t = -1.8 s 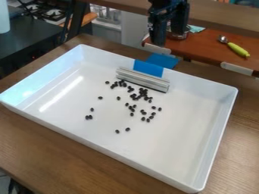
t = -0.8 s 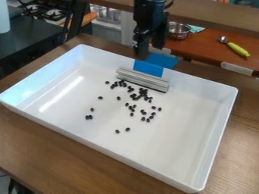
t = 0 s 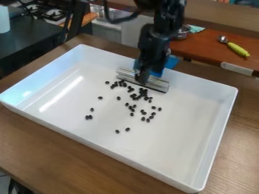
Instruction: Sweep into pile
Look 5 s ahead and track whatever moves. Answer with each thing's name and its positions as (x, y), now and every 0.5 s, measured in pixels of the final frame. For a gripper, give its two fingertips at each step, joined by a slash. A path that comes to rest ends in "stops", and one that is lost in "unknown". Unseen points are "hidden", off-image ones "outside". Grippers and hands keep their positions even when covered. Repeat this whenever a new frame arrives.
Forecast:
silver aluminum bar: (142, 80) (144, 79) (145, 78) (145, 78) (141, 81) (134, 86) (120, 95) (105, 103) (87, 113) (98, 106) (125, 98)
black beans: (132, 100) (133, 99) (134, 98) (134, 98) (132, 99) (129, 103) (121, 109) (113, 116) (103, 123) (102, 127) (102, 130)
black robot gripper: (143, 84)/(157, 74) (143, 84)/(157, 74) (143, 83)/(154, 74) (143, 80)/(149, 74) (138, 83)/(144, 78) (131, 88)/(137, 83) (116, 97)/(122, 91) (102, 107)/(108, 100) (82, 117)/(90, 109) (93, 109)/(100, 103) (122, 100)/(127, 94)

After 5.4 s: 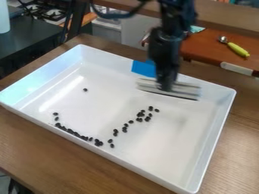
silver aluminum bar: (168, 89) (180, 100) (161, 103) (151, 97) (151, 87) (149, 81) (140, 90) (131, 100) (122, 110) (126, 109) (144, 97)
black beans: (102, 129) (102, 129) (102, 129) (101, 130) (100, 130) (99, 131) stops
black robot gripper: (166, 91)/(170, 85) (178, 102)/(183, 95) (157, 105)/(164, 99) (146, 98)/(153, 92) (145, 88)/(153, 82) (142, 82)/(151, 75) (134, 92)/(142, 85) (126, 102)/(134, 95) (117, 112)/(126, 105) (121, 112)/(130, 105) (139, 100)/(147, 93)

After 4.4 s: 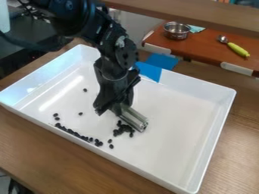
silver aluminum bar: (122, 112) (140, 100) (159, 88) (159, 102) (152, 113) (123, 121) (93, 131) (93, 116) (107, 86) (115, 64) (102, 72)
white plastic tray: (123, 110) (123, 110) (123, 110) (123, 110) (121, 110) (117, 110) (115, 110) stops
black beans: (96, 132) (97, 131) (98, 131) (98, 131) (96, 130) (85, 129) (72, 129) (69, 128) stops
black robot gripper: (118, 115)/(126, 108) (135, 102)/(143, 96) (153, 90)/(160, 83) (155, 104)/(163, 98) (148, 115)/(156, 109) (119, 124)/(127, 117) (88, 133)/(98, 126) (89, 119)/(97, 111) (104, 90)/(109, 83) (113, 68)/(116, 61) (100, 76)/(102, 69)

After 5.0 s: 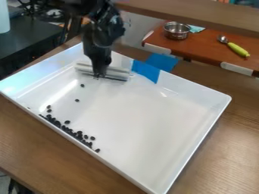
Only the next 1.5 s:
silver aluminum bar: (102, 72) (96, 82) (90, 93) (84, 104)
black robot gripper: (100, 76)/(102, 69) (93, 87)/(97, 79) (86, 97)/(92, 90) (79, 107)/(87, 100)

